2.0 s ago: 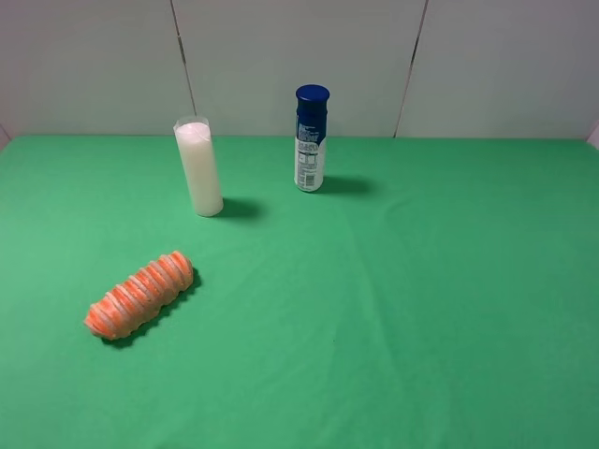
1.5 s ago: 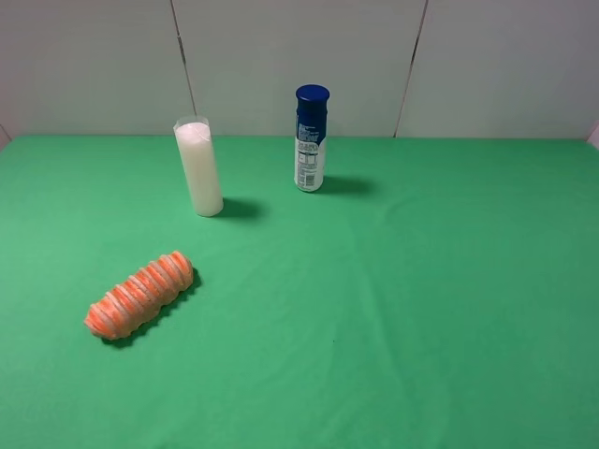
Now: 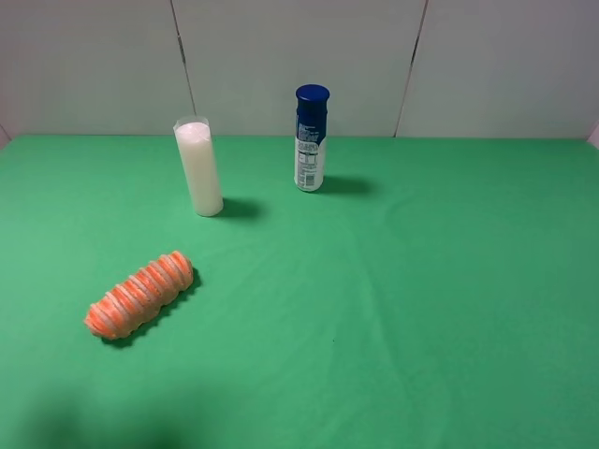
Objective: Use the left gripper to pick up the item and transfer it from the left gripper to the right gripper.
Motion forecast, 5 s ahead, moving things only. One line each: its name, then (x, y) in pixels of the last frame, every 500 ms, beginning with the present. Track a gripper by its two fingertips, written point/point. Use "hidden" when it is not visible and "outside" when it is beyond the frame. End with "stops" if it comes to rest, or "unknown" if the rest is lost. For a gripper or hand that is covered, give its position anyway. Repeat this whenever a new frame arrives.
orange ridged bread roll: (139, 296) (139, 296) (139, 296) (139, 296) (139, 297) (139, 297) (139, 297) (130, 270) (128, 234) (126, 197) (180, 183)
left gripper: outside (85, 303)/(74, 261) (132, 323)/(112, 276) (146, 342)/(114, 292) (143, 333)/(116, 296) (136, 320)/(120, 299) (136, 320)/(120, 299) (120, 292)/(105, 272) (114, 260)/(100, 237) (108, 228)/(95, 202) (157, 213)/(146, 187)

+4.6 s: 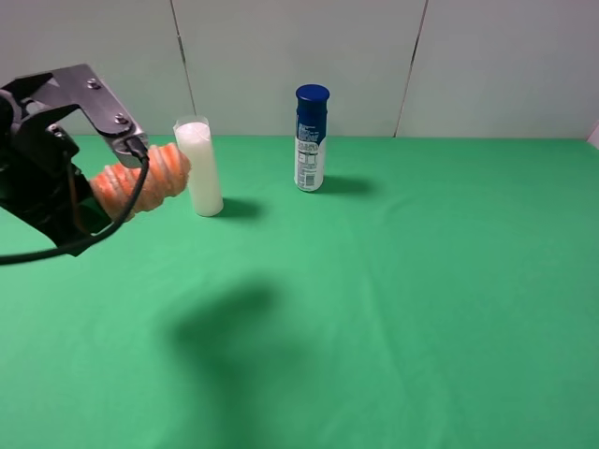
orange ridged bread roll: (125, 187) (201, 181) (275, 198) (342, 199) (390, 208) (412, 191) (424, 193) (423, 196) (422, 198) stops
left gripper: (106, 219)/(94, 193) (178, 211)/(166, 184) (246, 225)/(237, 198) (312, 224)/(306, 196) (356, 231)/(350, 202) (378, 218)/(372, 188) (392, 223)/(382, 187) (397, 237)/(377, 176) (402, 252)/(371, 165) (374, 253)/(329, 157) (330, 249)/(270, 152)
right gripper: outside outside (541, 223)/(552, 224) (474, 201)/(486, 204) (437, 187)/(447, 192) (432, 192)/(441, 194) (437, 194)/(445, 195) (440, 195)/(447, 195) (443, 197)/(449, 195) stops

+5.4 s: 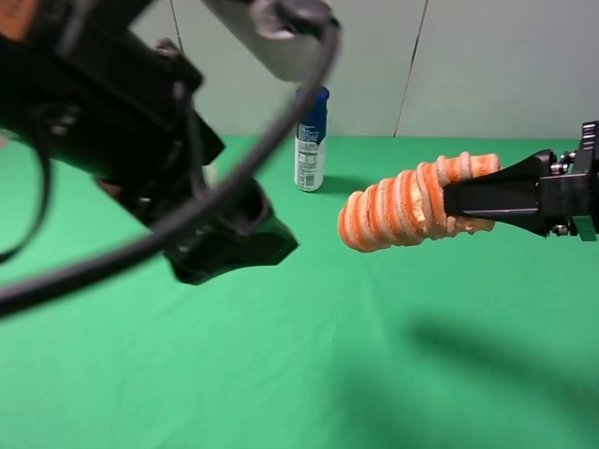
orange ridged bread roll: (418, 203) (421, 209) (422, 208) (429, 198) (434, 192) (434, 191) (436, 198) (443, 213) (447, 209) (439, 223) (419, 201)
left gripper: (296, 245)/(223, 148) (124, 245)/(53, 142) outside outside outside outside outside outside outside outside outside
right gripper: (445, 200)/(450, 196) (447, 206)/(453, 202) (448, 205)/(454, 201) (452, 195)/(457, 192) (455, 189)/(461, 186) (456, 188)/(461, 185) (457, 195)/(463, 191) (463, 210)/(469, 207) (467, 207)/(472, 203) (458, 217)/(466, 213) (435, 191)/(449, 188)

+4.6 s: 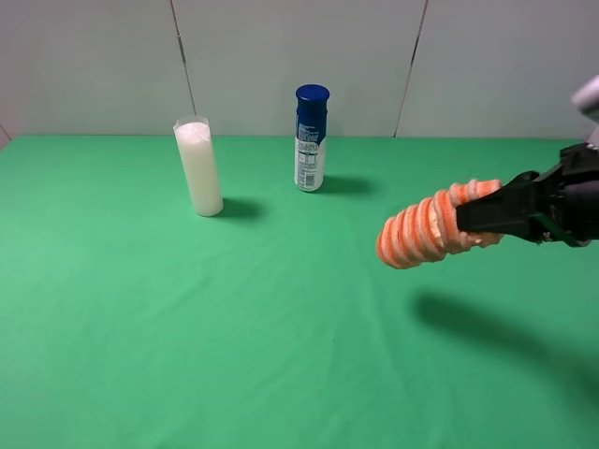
orange ridged bread roll: (438, 224) (417, 199) (409, 200) (407, 220) (413, 228) (412, 232) (409, 236) (408, 239) stops
right gripper: (457, 218)/(465, 214) (433, 188)/(447, 185) (420, 184)/(438, 184) (420, 206)/(440, 202) (431, 215)/(449, 209) (427, 211)/(457, 206) (422, 205)/(465, 202) (437, 190)/(493, 190) (478, 165)/(545, 166) (521, 143)/(595, 146) (590, 196)/(597, 198)

